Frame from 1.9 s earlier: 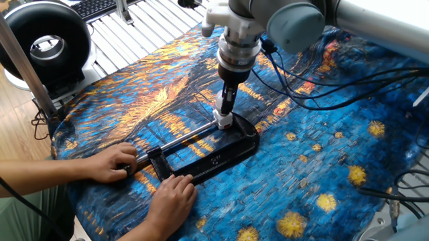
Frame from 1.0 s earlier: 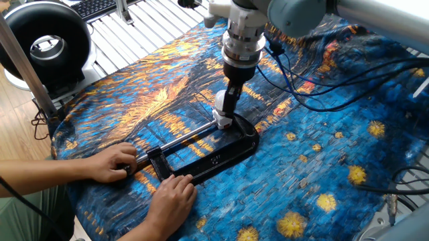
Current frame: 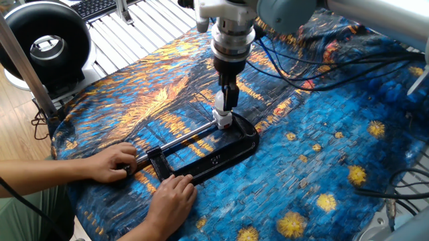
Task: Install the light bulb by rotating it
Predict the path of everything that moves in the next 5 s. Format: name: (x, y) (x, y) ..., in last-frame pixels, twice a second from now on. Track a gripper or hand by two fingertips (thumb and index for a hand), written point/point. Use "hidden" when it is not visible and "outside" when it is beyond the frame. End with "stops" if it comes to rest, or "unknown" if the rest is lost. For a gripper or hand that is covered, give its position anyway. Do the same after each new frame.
gripper: (227, 110)/(223, 86) (226, 108)/(216, 85) (227, 110)/(216, 89) (227, 112)/(216, 93) (225, 113)/(216, 96) (224, 113)/(217, 99) (224, 113)/(220, 102) (223, 111)/(222, 103) (225, 106)/(228, 99) (218, 113)/(227, 99) (219, 116)/(230, 101)

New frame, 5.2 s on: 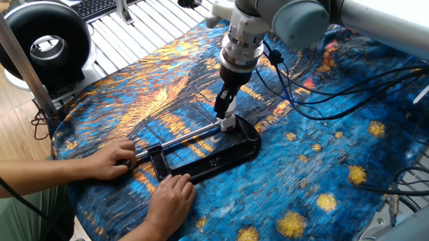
gripper: (220, 117)/(230, 101) (220, 112)/(228, 95) (222, 113)/(222, 93) (225, 115)/(221, 94) (230, 114)/(221, 95) (230, 114)/(219, 95) (229, 114)/(219, 97) (228, 114)/(218, 99) (226, 113)/(218, 99) stops

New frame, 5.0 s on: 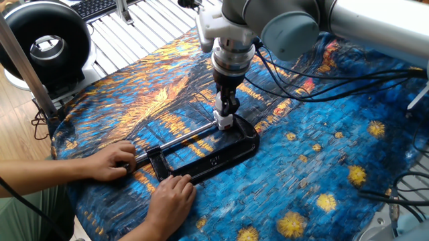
gripper: (224, 113)/(220, 101) (223, 112)/(222, 101) (223, 109)/(225, 100) (224, 109)/(229, 101) (222, 116)/(233, 102) (224, 119)/(236, 103) (226, 113)/(231, 94) (222, 110)/(221, 89) (225, 113)/(219, 92) (228, 115)/(219, 96) (225, 114)/(216, 97)

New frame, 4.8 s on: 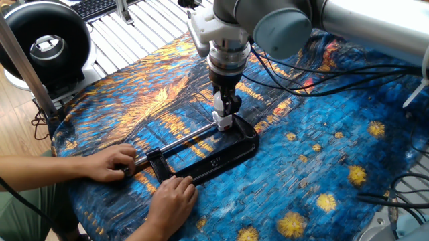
hand on the left: (124, 175)/(133, 168) (124, 175)/(133, 168) (124, 175)/(133, 168) (124, 175)/(133, 168) (123, 171)/(131, 165) (120, 169)/(128, 163) (118, 169)/(127, 163) (115, 177)/(126, 171) (117, 181)/(128, 177) (174, 143)/(178, 129) (217, 113)/(216, 93)
hand on the right: (159, 189)/(175, 176) (159, 189)/(175, 176) (159, 189)/(175, 176) (159, 189)/(175, 176) (156, 189)/(172, 176) (154, 188)/(167, 176) (152, 188)/(166, 175) (156, 190)/(172, 176) (158, 192)/(175, 177) stops
gripper: (226, 114)/(218, 97) (224, 113)/(216, 97) (224, 114)/(217, 101) (224, 114)/(220, 102) (222, 114)/(223, 104) (214, 114)/(222, 104) (217, 121)/(234, 103) (221, 120)/(235, 103) (228, 109)/(236, 93) (229, 83)/(231, 80) (231, 70)/(231, 70)

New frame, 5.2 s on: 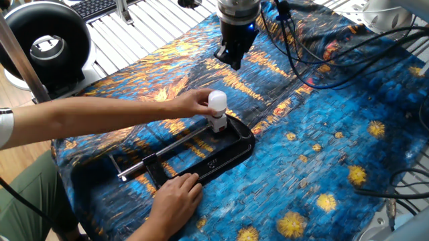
hand on the left: (217, 113)/(215, 92) (144, 148)/(155, 130) (113, 175)/(125, 167) (114, 172)/(124, 167) stops
gripper: (235, 68)/(236, 68) (238, 69)/(238, 69) (234, 75)/(241, 64) (229, 83)/(230, 64) (230, 89)/(221, 69) (232, 92)/(217, 72) (228, 100)/(212, 80) (228, 105)/(211, 85) (227, 108)/(211, 89) (227, 110)/(211, 92) (227, 111)/(214, 96)

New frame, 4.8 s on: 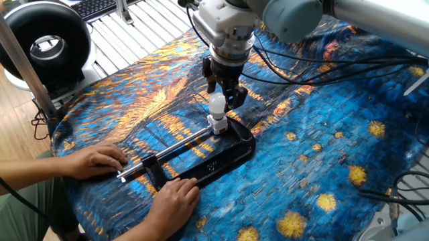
gripper: (226, 110)/(213, 94) (227, 112)/(216, 98) (228, 112)/(218, 97) (227, 111)/(219, 99) (224, 109)/(220, 101) (225, 109)/(223, 102) (225, 108)/(225, 102) (226, 111)/(228, 106) (221, 118)/(234, 102) (224, 120)/(236, 103) (222, 115)/(227, 95)

